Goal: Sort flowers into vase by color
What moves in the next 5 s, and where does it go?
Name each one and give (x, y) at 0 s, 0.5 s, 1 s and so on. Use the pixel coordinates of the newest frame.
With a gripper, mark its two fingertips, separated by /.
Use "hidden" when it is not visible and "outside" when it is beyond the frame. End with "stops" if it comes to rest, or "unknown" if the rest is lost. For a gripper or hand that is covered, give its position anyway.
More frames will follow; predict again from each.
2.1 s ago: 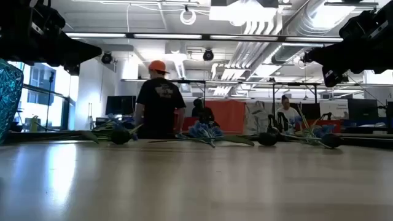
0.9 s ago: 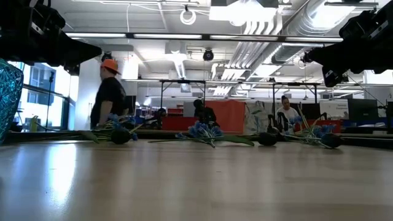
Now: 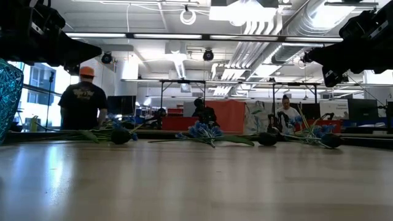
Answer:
robot's right gripper: (309, 56)/(309, 56) (309, 56)/(309, 56) (309, 56)/(309, 56) (309, 18)/(309, 18) (277, 21)/(277, 21) (273, 86)/(275, 88) (311, 125)/(319, 125) (309, 137)/(317, 137) (299, 131)/(307, 133) (292, 130)/(300, 130) (297, 146)/(304, 145)

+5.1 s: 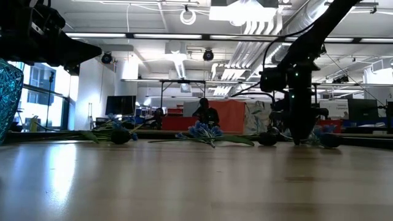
black tulip: (312, 139) (268, 84) (231, 23) (218, 20) (199, 9) (194, 2) (195, 2) (193, 1) hidden hidden hidden
robot's left gripper: (101, 52)/(101, 52) (101, 52)/(101, 52) (101, 52)/(101, 52) outside outside outside outside outside outside outside outside
robot's right gripper: (296, 144)/(300, 143) (240, 53)/(240, 53) outside outside outside outside outside outside outside outside outside

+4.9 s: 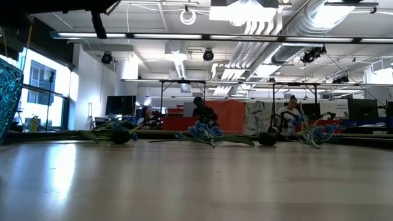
black tulip: hidden hidden hidden hidden hidden hidden hidden hidden (6, 15) (6, 25) (5, 25)

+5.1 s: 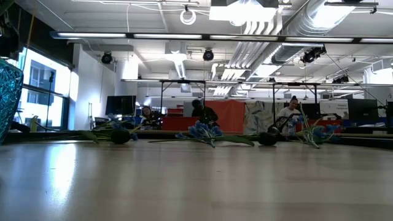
black tulip: (93, 136) (93, 136) (93, 136) (93, 136) (93, 136) (93, 136) (93, 136) (90, 136) (88, 136) (88, 136) (88, 125)
robot's left gripper: outside outside (135, 18)/(138, 1) (94, 85)/(102, 82) (79, 111)/(80, 112) (74, 124)/(72, 127) (72, 127)/(70, 128) (75, 128)/(74, 129) (77, 127)/(74, 128) (74, 132)/(71, 133) (67, 133)/(67, 133)

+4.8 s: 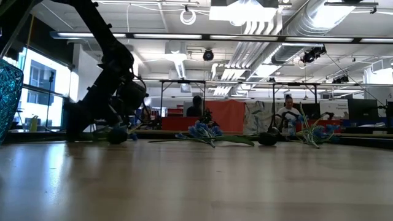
black tulip: (89, 136) (86, 109) (114, 50) hidden hidden hidden hidden (4, 28) (4, 27) (4, 24) (4, 21)
robot's left gripper: (69, 137)/(67, 138) (81, 114)/(81, 114) (108, 61)/(108, 61) outside outside outside outside outside outside outside outside

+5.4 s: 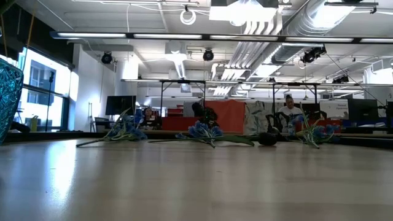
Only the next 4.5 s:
black tulip: (4, 18) (4, 24) (4, 28) stops
robot's right gripper: outside outside outside outside (209, 50)/(219, 57) (217, 103)/(229, 105) (222, 118)/(236, 121) (210, 87)/(216, 89) (221, 121)/(221, 121) (225, 139)/(223, 138)

